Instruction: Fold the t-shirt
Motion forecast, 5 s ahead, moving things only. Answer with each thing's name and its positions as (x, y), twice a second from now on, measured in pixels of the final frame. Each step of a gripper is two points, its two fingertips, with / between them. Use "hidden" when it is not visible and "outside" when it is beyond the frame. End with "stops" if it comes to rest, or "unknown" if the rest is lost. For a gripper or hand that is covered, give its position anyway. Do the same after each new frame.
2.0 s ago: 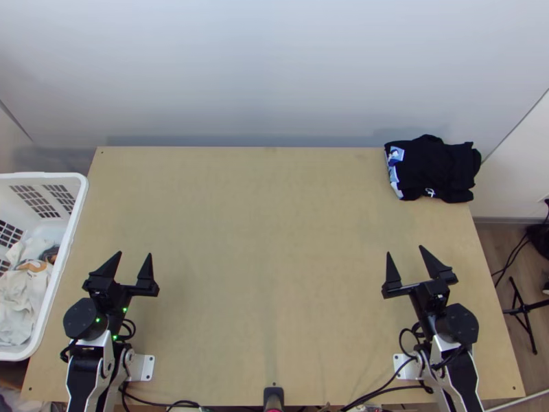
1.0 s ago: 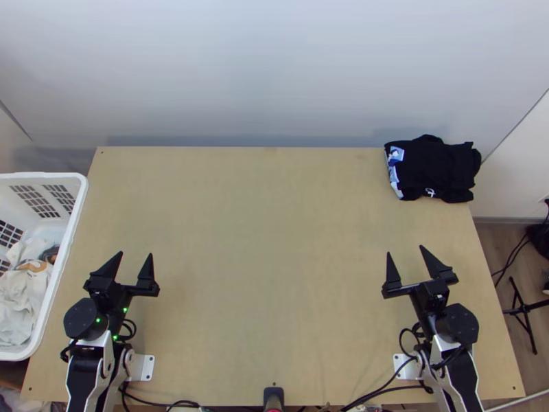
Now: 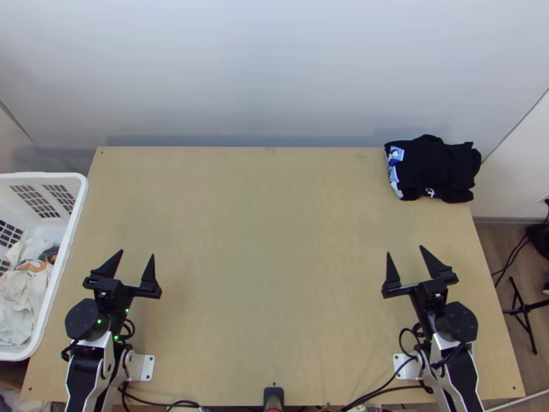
robot's left gripper: (126, 251)/(158, 257) (98, 231)/(134, 234) (91, 161)/(129, 163) (102, 122)/(138, 121) (85, 129)/(121, 126) (17, 177)/(53, 171) outside/(24, 220) outside/(26, 247) (12, 267)/(38, 257) (23, 270)/(48, 260) (41, 267)/(42, 267)
robot's right gripper: (387, 252)/(422, 245) (408, 229)/(447, 223) (402, 157)/(443, 152) (365, 127)/(402, 121) (328, 123)/(360, 119) (288, 145)/(318, 140) (258, 172)/(287, 161) (250, 177)/(279, 164) (249, 181)/(277, 167) stops

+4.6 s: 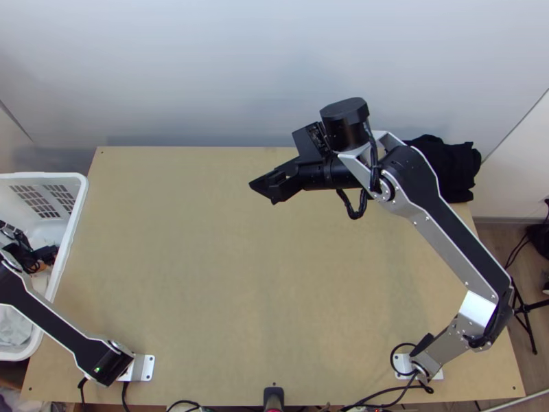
white printed t-shirt: (21, 290) (19, 288) (21, 251) (51, 174) (141, 142) (257, 163) (325, 212) (301, 264) (281, 267) stops
robot's left gripper: (28, 270)/(49, 262) (32, 261)/(32, 261) outside outside (77, 35)/(77, 35) (250, 61)/(250, 61) (348, 137)/(348, 137) (242, 225)/(243, 226) (160, 239)/(183, 263) (128, 230)/(159, 251) (122, 234)/(153, 253)
robot's right gripper: (245, 183)/(274, 168) (246, 183)/(275, 168) (250, 186)/(280, 171) (284, 196)/(312, 182) (331, 196)/(359, 189) (379, 195)/(407, 199) (406, 199)/(432, 209) (403, 195)/(428, 205) (369, 222)/(394, 226) (363, 272)/(386, 270) (348, 315)/(367, 298)

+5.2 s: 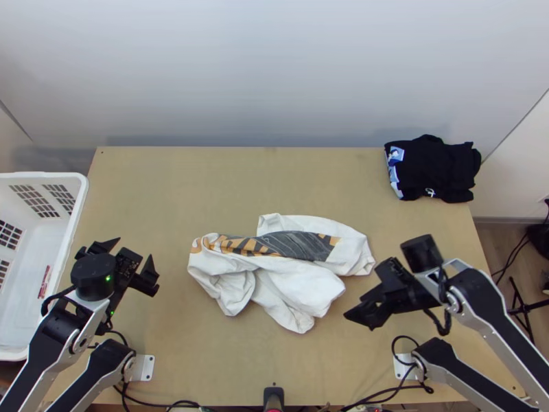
white printed t-shirt: (281, 267) (281, 267) (279, 266) (276, 257) (278, 247) stops
robot's left gripper: (119, 237)/(151, 255) (114, 235)/(149, 249) (115, 230)/(150, 243) stops
robot's right gripper: (342, 315)/(360, 298) (319, 307)/(338, 291) (315, 273)/(316, 273) (304, 188)/(305, 188) (300, 174)/(317, 168) (315, 183)/(342, 175) (317, 204)/(344, 197) (317, 193)/(342, 189) (315, 182)/(340, 179) (302, 185)/(324, 183) (312, 174)/(314, 174)

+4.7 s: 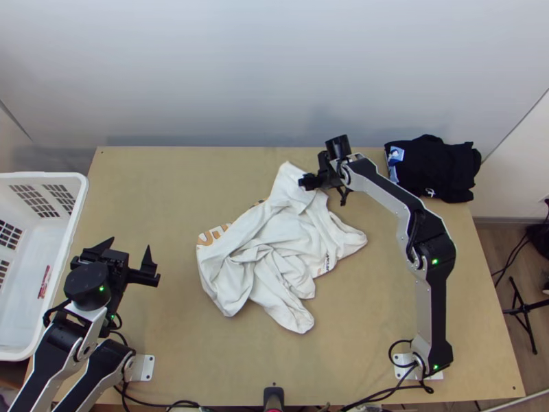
white printed t-shirt: (276, 247) (277, 243) (279, 239) (278, 235) (279, 233) (280, 233) (280, 233) (283, 230) (278, 221) (219, 171) (248, 176)
robot's left gripper: (114, 236)/(150, 245) (117, 233)/(153, 242) (127, 231)/(161, 243) (166, 240)/(195, 259) (199, 278)/(220, 302) (217, 302)/(229, 334) (224, 293)/(232, 326) (235, 299)/(236, 300) (193, 203)/(193, 203) (23, 100)/(23, 100) (32, 140)/(67, 144)
robot's right gripper: (305, 183)/(317, 181) (314, 171)/(315, 171) (302, 140)/(303, 140) (293, 120)/(294, 119) (297, 116)/(298, 116) (301, 117)/(302, 117) (304, 117)/(305, 117) (308, 114)/(309, 113) (329, 102)/(330, 102) (369, 76)/(370, 76) (389, 75)/(390, 76)

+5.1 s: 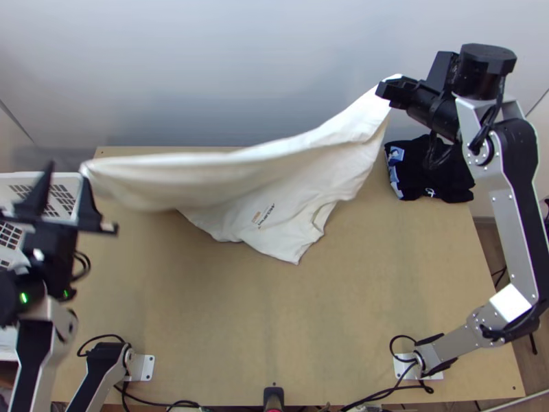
white printed t-shirt: (259, 180) (255, 198) (250, 216) (248, 231) (250, 238) stops
robot's left gripper: (51, 157)/(85, 163) (136, 244)/(156, 257) (179, 289)/(187, 301) (196, 285)/(194, 297) (204, 278)/(201, 291) (202, 274)/(202, 293) (195, 257)/(206, 289) (195, 288)/(206, 316) (200, 295)/(215, 313) (201, 293)/(217, 310) (209, 306)/(211, 307)
robot's right gripper: (386, 79)/(387, 80) (376, 97)/(377, 97) (368, 110)/(371, 111) (360, 120)/(365, 122) (349, 128)/(354, 129) (347, 132)/(352, 133) (343, 206)/(368, 202) (345, 238)/(371, 228) (342, 241)/(367, 228) (338, 240)/(364, 227) (337, 241)/(363, 227)

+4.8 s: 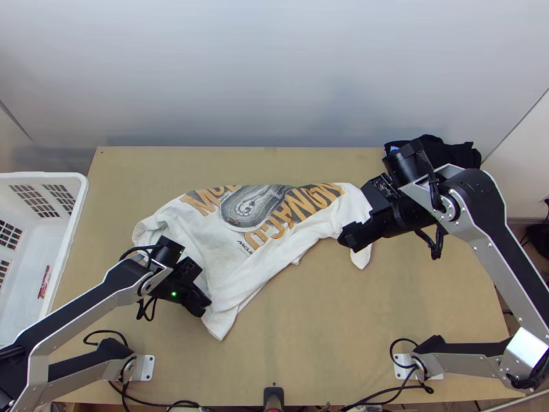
white printed t-shirt: (250, 239) (250, 239) (250, 239) (251, 238) (251, 238) (250, 235) (248, 230) (256, 189) (265, 187) (271, 226) (276, 266)
robot's left gripper: (204, 296)/(211, 304) (210, 299)/(210, 300) (207, 284)/(207, 285) (208, 281)/(209, 282) (211, 278)/(212, 279) (215, 273)/(216, 273) (209, 255)/(210, 256) (131, 142)/(131, 142) outside outside (49, 182)/(49, 182)
robot's right gripper: (336, 241)/(362, 227) (337, 241)/(363, 228) (364, 271)/(386, 257) (364, 271)/(384, 258) (360, 266)/(380, 256) (354, 262)/(370, 255) (372, 238)/(373, 238) (404, 148)/(405, 148) outside outside (506, 164)/(507, 164)

